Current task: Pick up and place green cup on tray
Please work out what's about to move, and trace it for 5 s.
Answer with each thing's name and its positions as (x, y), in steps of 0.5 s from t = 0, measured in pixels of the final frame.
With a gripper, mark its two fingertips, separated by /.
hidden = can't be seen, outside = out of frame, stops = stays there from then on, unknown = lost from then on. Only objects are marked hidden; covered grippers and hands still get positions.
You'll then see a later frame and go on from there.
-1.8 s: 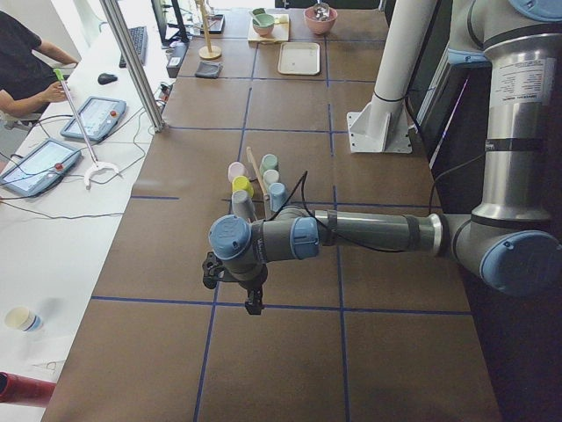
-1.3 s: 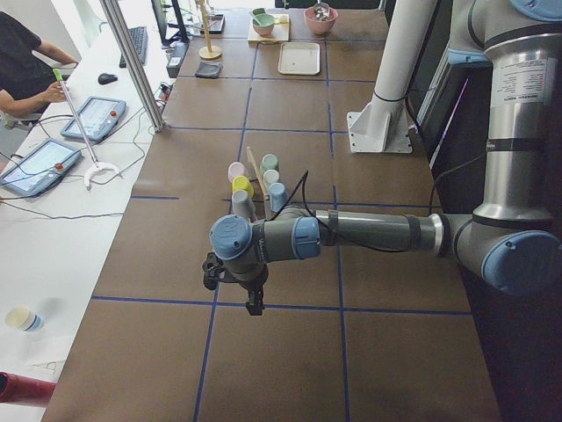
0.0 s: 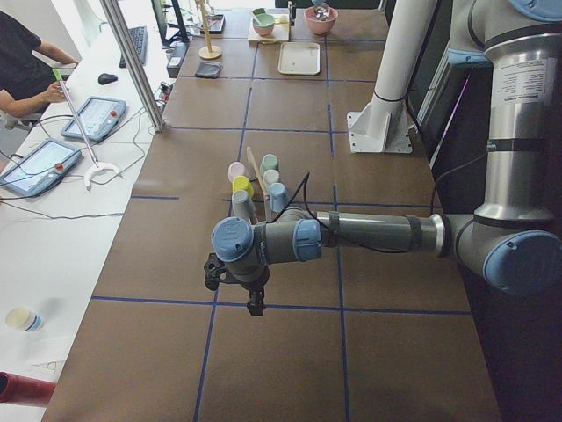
cream rectangular tray: (299, 58) (299, 58) (299, 58) (299, 58) (299, 58) (299, 58) (299, 58) (299, 60) (297, 68) (290, 84) (290, 109)
robot's right gripper: (293, 26)/(291, 21) (298, 36)/(297, 30) (299, 41)/(298, 35) (299, 45)/(298, 39) (299, 46)/(298, 41) (300, 46)/(299, 42) (300, 46)/(300, 43) (299, 45)/(299, 45) (294, 48)/(294, 48) (289, 66)/(289, 65) (293, 94)/(293, 94)

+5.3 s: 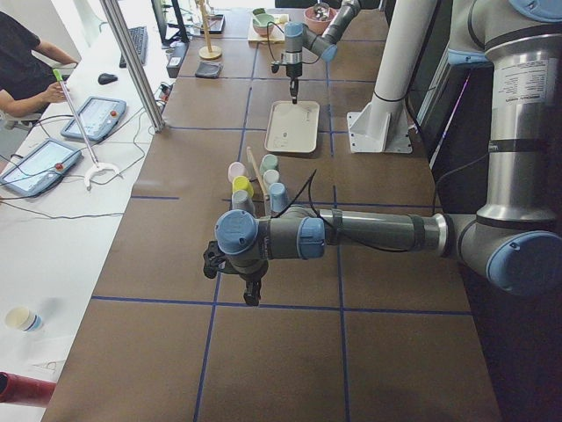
robot's left gripper: (257, 297)/(261, 265) (257, 295)/(261, 263) (252, 279)/(258, 248) (253, 222)/(268, 198) (256, 166)/(277, 152) (263, 138)/(285, 133) (271, 133)/(292, 138) (279, 130)/(297, 144) (273, 133)/(288, 151) (272, 145)/(285, 163) (273, 153)/(285, 170)
robot's right gripper: (296, 105)/(296, 104) (295, 107)/(296, 107) (290, 103)/(291, 101) (281, 80)/(285, 75) (282, 63)/(285, 57) (284, 60)/(286, 54) (282, 57)/(285, 50) (283, 41)/(283, 34) (288, 25)/(288, 17) (290, 19)/(289, 11) (291, 19)/(290, 11)

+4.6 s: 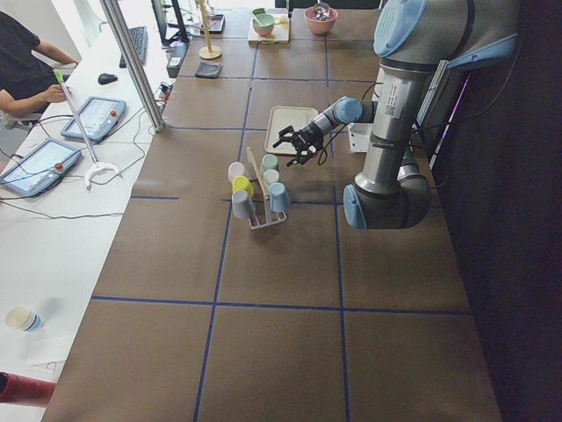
green cup: (269, 165) (269, 165) (269, 165) (269, 165) (269, 165) (268, 165) (268, 164) (265, 159) (270, 146) (274, 132) (278, 125)
robot's left gripper: (273, 148)/(286, 165) (272, 154)/(285, 170) (269, 158)/(281, 175) (263, 160)/(275, 177) (261, 161)/(272, 178) (259, 161)/(270, 178) (259, 162)/(269, 177) (257, 158)/(266, 171) (259, 148)/(268, 162) (265, 129)/(275, 144) (272, 112)/(280, 119)

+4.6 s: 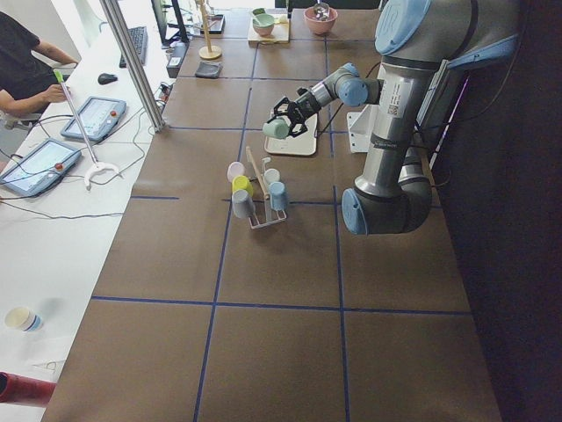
green cup: (276, 128) (279, 124) (283, 119) (286, 114) (287, 116) stops
robot's left gripper: (267, 125)/(277, 139) (274, 110)/(282, 113) (276, 113)/(282, 106) (279, 117)/(285, 110) (279, 119)/(285, 111) (279, 124)/(285, 116) (280, 126)/(286, 118) (282, 123)/(288, 115) stops

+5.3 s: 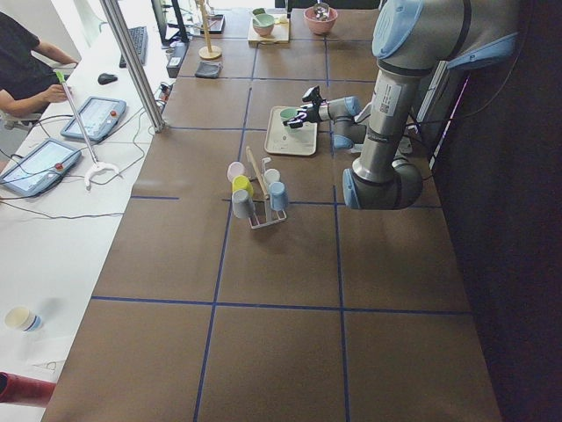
robot's left gripper: (284, 124)/(291, 115) (285, 124)/(291, 115) (285, 127)/(292, 118) (285, 121)/(294, 110) (285, 105)/(295, 94) (282, 86)/(293, 75) (259, 84)/(269, 75) (238, 88)/(247, 82) (223, 105)/(234, 98) (212, 136)/(225, 125) (224, 189)/(234, 169)

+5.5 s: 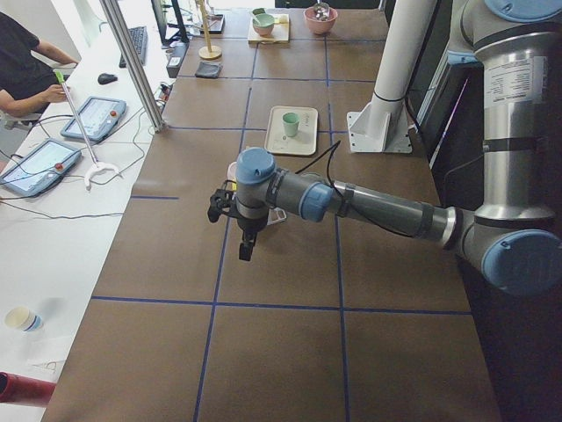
robot's left gripper: (246, 257)/(254, 230) (272, 296)/(273, 265) (278, 302)/(274, 270) (276, 301)/(274, 269) (276, 300)/(275, 268) (276, 302)/(275, 269) (276, 302)/(276, 269) (276, 302)/(276, 270) (277, 303)/(276, 271) (278, 304)/(277, 272) (275, 298)/(276, 266)

